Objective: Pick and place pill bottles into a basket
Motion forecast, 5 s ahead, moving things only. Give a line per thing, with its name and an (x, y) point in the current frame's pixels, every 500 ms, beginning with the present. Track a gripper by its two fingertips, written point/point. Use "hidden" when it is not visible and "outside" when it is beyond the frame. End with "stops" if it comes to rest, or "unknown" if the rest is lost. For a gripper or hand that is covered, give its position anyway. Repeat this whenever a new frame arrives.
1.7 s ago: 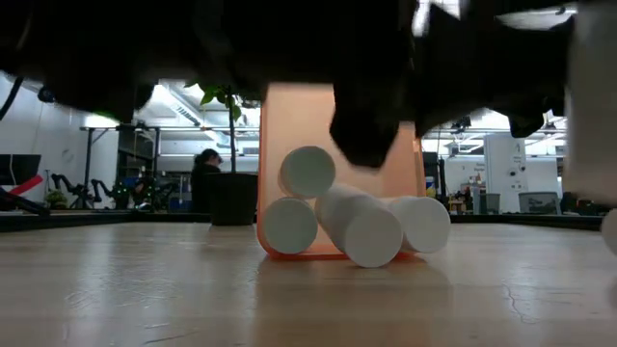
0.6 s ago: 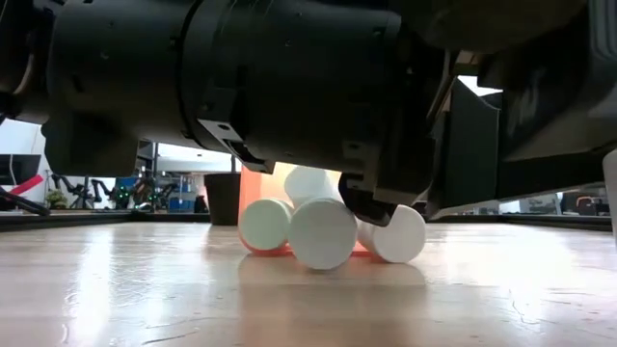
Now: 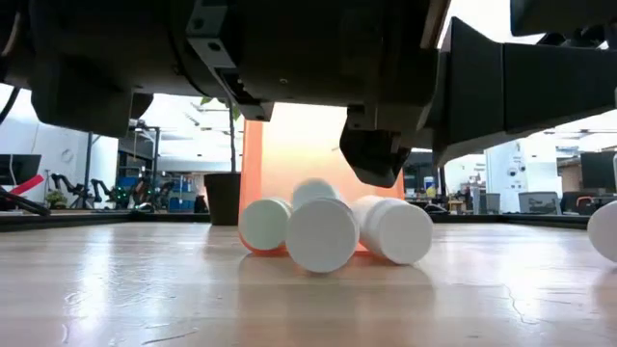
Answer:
orange plastic basket: (321, 146) (321, 146) (321, 146) (321, 146) (321, 146) (320, 147) (318, 148) (319, 148) (321, 145) (333, 132) (351, 115)
white pill bottle: (393, 229) (395, 230) (397, 231) (398, 231) (398, 231) (399, 231) (402, 231) (420, 231) hidden hidden hidden
white pill bottle: (612, 231) (613, 231) (615, 231) hidden hidden (615, 231) hidden (615, 231) (501, 240) (445, 248) (479, 253)
robot's left gripper: (571, 9)/outside outside outside outside outside (304, 5)/(303, 7) (306, 26)/(309, 36) (308, 43)/(312, 55) (315, 55)/(315, 55) (315, 55)/(315, 55) (297, 73)/(297, 73)

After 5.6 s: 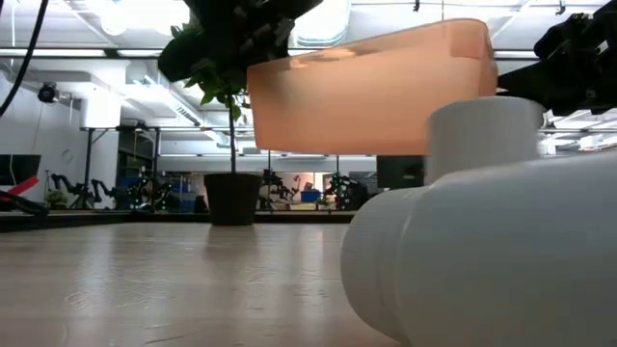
orange plastic basket: (372, 94) (325, 149) (302, 186) (314, 198) (321, 206) stops
robot's left gripper: (287, 94)/(287, 94) (241, 143)/(241, 143) (239, 176)/(239, 176) (246, 180)/(246, 180) (247, 172)/(264, 165) (265, 30)/(281, 11) outside outside outside outside (181, 20)/(178, 0)
robot's right gripper: (491, 86)/(477, 101) (491, 86)/(478, 102) (491, 86)/(477, 102) (491, 86)/(477, 102) (491, 86)/(478, 102) (491, 86)/(478, 102) (491, 86)/(477, 101) (489, 56)/(477, 82) (482, 56)/(474, 84) (484, 35)/(474, 64) (474, 51)/(468, 78)

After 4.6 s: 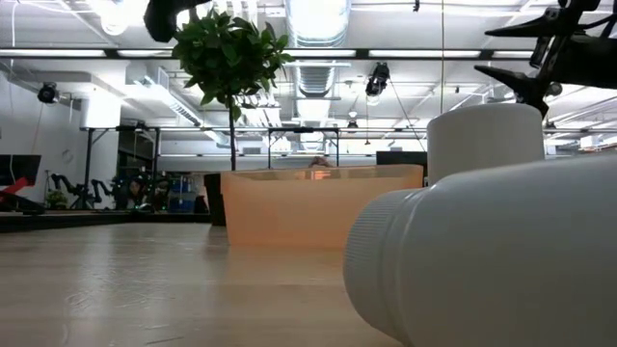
robot's left gripper: outside (175, 31)/(171, 12) (150, 50)/(145, 30) (157, 74)/(152, 57) (160, 82)/(156, 66) (163, 89)/(159, 73) stops
robot's right gripper: (481, 38)/(472, 67) (472, 54)/(467, 81) (474, 21)/(464, 49) outside outside outside outside outside outside/(610, 122) outside outside

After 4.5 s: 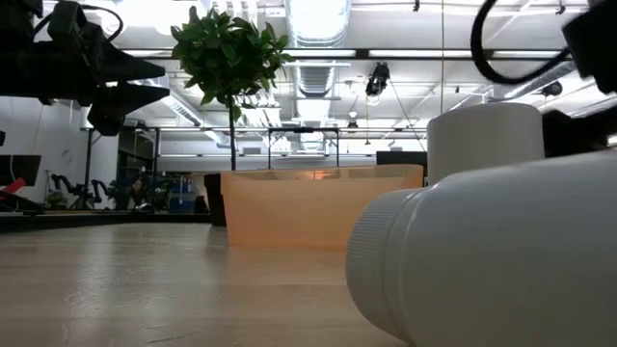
white pill bottle: hidden hidden hidden (561, 139) (438, 72) (404, 107) (378, 118) (381, 132) (385, 153) (389, 173) hidden
robot's right gripper: outside outside outside (559, 131)/(523, 144) (411, 55)/(411, 74) (379, 88)/(381, 103) (361, 84)/(361, 99) (365, 105)/(365, 116) (370, 121)/(369, 132) (371, 144)/(370, 155) (370, 146)/(369, 158)

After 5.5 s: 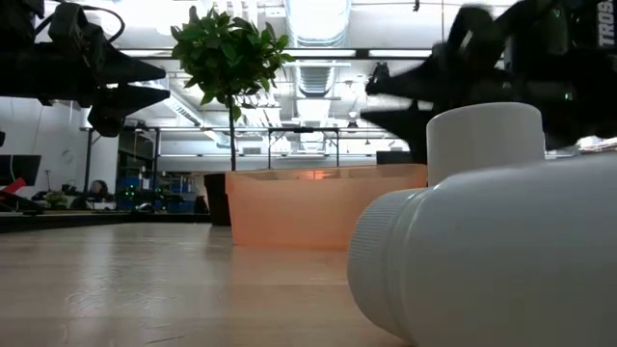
robot's right gripper: (365, 91)/(361, 114) (478, 68)/(441, 98) (494, 74)/(446, 79) (525, 128)/(464, 138) (578, 118)/(504, 126) (560, 119)/(485, 120) (572, 157)/(497, 155) (556, 192)/(484, 186) (573, 224)/(497, 217) (580, 277)/(510, 273) (557, 238)/(487, 236)

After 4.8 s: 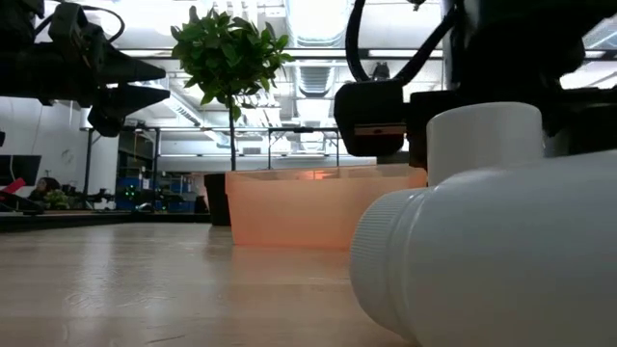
white pill bottle: hidden hidden (366, 3) (368, 37) (380, 95) (391, 134) (393, 151) hidden hidden hidden hidden
robot's right gripper: (562, 264)/(493, 260) (504, 169)/(445, 173) outside/(337, 24) outside/(329, 24) (350, 68)/(350, 86) (366, 113)/(366, 127) (365, 120)/(366, 133) (364, 122)/(366, 136) (367, 89)/(365, 108) (419, 95)/(403, 112) (439, 77)/(407, 88)

